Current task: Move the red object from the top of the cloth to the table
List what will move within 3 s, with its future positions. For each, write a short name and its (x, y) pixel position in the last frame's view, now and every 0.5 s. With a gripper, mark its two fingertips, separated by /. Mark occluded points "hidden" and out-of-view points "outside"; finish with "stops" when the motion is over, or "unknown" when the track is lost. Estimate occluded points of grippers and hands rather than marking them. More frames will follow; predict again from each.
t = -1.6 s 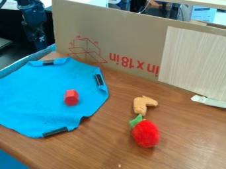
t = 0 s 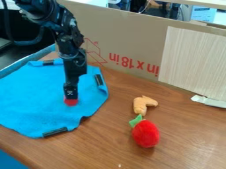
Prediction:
red hexagonal block: (71, 98) (71, 98) (72, 98) (84, 94) (105, 87) (120, 86) (132, 88)
black robot gripper: (72, 99)/(72, 90) (72, 101)/(72, 92) (73, 103)/(73, 94) (86, 99)/(86, 91) (108, 91)/(108, 84) (124, 92)/(124, 83) (136, 99)/(136, 88)

